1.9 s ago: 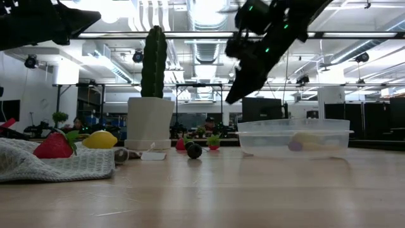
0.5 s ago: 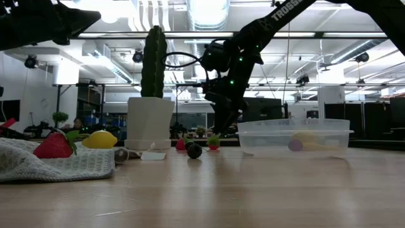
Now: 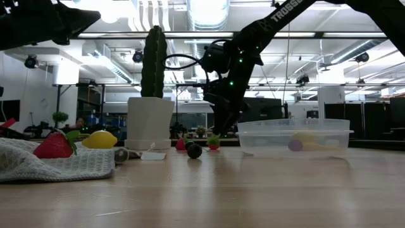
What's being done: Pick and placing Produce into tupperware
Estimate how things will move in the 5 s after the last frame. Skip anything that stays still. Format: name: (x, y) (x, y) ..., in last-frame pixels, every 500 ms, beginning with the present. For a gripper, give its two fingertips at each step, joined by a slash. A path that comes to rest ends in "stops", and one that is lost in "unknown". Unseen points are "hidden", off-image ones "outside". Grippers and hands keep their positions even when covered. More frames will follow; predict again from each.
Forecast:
robot's right gripper: (217, 134)/(222, 134) (216, 134)/(221, 135) (214, 141)/(219, 141) (214, 138)/(218, 139) (217, 138)/(218, 137) (204, 128)/(202, 125) (206, 137)/(204, 134) (207, 139)/(206, 136) (210, 139)/(208, 137) (217, 139)/(214, 136) (217, 139)/(215, 136)

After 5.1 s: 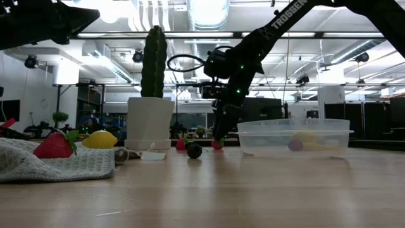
red strawberry: (218, 144) (218, 144) (218, 144) (219, 133) (220, 115) (232, 93) (260, 91) (275, 118) (278, 130) (279, 140) (280, 142)
robot's right gripper: (217, 139)/(214, 136) (216, 149)/(214, 144) (219, 149)/(217, 145) (219, 148)/(218, 146) (221, 138)/(220, 136) (226, 87)/(226, 88) (262, 96)/(260, 98) (277, 125)/(274, 126) (278, 131)/(274, 132) (274, 128)/(271, 129) (236, 98)/(235, 99)

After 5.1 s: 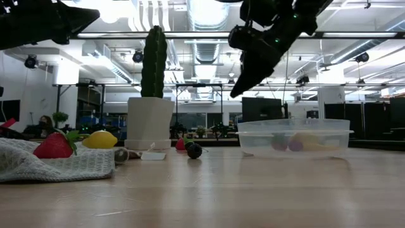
robot's left gripper: (98, 22)/(98, 21) (98, 22)/(98, 21) (98, 22)/(98, 21) (98, 22)/(98, 21) (98, 22)/(98, 21) (98, 23)/(99, 22) (100, 25)/(100, 24) (102, 27)/(102, 26) (103, 28)/(103, 27) (118, 49)/(118, 49) (113, 63)/(114, 61)
robot's right gripper: (232, 96)/(232, 97) (221, 87)/(221, 87) (224, 43)/(223, 45) (268, 10)/(268, 10) (297, 33)/(297, 33) (309, 52)/(309, 52) (318, 56)/(318, 56) (327, 48)/(327, 48) (320, 63)/(320, 63) stops

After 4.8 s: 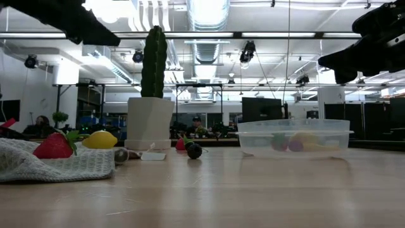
yellow lemon: (100, 140) (100, 140) (100, 140) (100, 140) (100, 140) (100, 140) (100, 140) (124, 126) (179, 94) (230, 85) (251, 100)
robot's left gripper: (118, 52)/(119, 50) (119, 84)/(117, 85) (110, 112)/(107, 116) (105, 133)/(100, 139) (108, 143)/(101, 151) (111, 147)/(103, 155) (112, 149)/(105, 155) (133, 131)/(127, 136) (189, 91)/(185, 93) (238, 83)/(235, 86) (264, 92)/(260, 97)
robot's right gripper: (319, 62)/(319, 62) (319, 63)/(319, 63) (319, 66)/(319, 66) (319, 70)/(319, 70) stops

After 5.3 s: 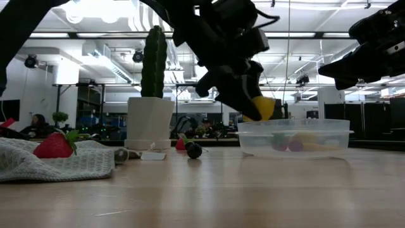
red strawberry: (280, 142) (280, 142) (280, 142) (280, 142) (278, 142) (274, 142) stops
yellow lemon: (259, 110) (261, 112) (260, 113) (260, 115) (260, 120) (257, 132) (255, 141) stops
robot's left gripper: (268, 103)/(263, 108) (270, 106)/(265, 112) (270, 106)/(265, 112) (270, 106)/(265, 112) (270, 106)/(264, 113) (269, 103)/(264, 111) (255, 94)/(252, 106) (216, 90)/(210, 100) (165, 51)/(162, 47) (123, 65)/(116, 61) (105, 95)/(94, 98)

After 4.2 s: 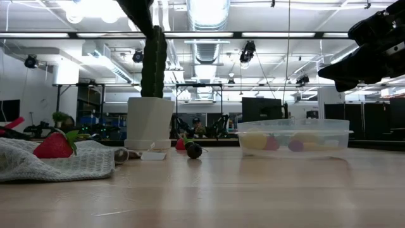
red strawberry: (56, 146) (56, 146) (56, 146) (56, 146) (56, 146) (57, 146) (58, 145) (90, 124) (182, 98) (252, 81) (269, 108)
robot's left gripper: (154, 38)/(151, 28) (106, 82)/(96, 81) (103, 110)/(89, 115) (95, 131)/(78, 142) (98, 134)/(81, 144) (95, 137)/(88, 141) (93, 140)/(93, 140) (111, 117)/(111, 117) (199, 80)/(199, 80) (258, 55)/(258, 55) (277, 79)/(277, 79)

